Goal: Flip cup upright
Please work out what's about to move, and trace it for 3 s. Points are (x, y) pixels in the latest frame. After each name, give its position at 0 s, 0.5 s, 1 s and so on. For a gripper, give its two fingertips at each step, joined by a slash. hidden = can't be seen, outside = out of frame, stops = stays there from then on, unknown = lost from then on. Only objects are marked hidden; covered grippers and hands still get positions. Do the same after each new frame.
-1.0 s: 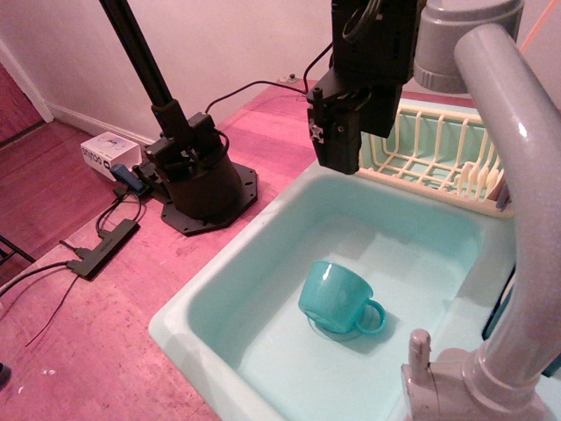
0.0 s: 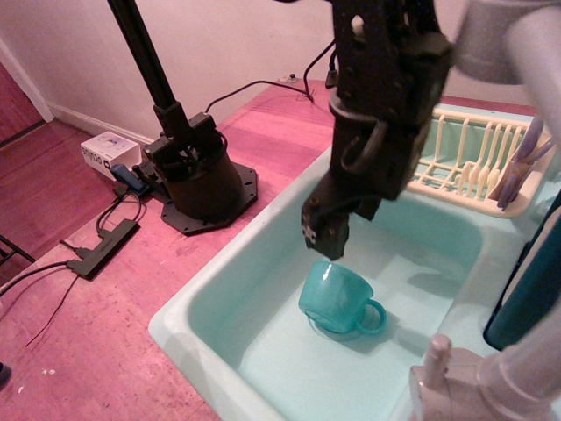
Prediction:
teal plastic cup: (338, 298) (336, 298) (335, 291) (327, 284) (322, 282) stops
gray toy faucet: (536, 231) (528, 229) (524, 228) (523, 228) (522, 228) (536, 229) (513, 228)
black robot gripper: (335, 258)/(368, 218) (325, 299)/(364, 259) (304, 318)/(352, 280) (290, 320)/(335, 279) (317, 307)/(362, 262) (319, 259)/(367, 215) (271, 222)/(317, 178)

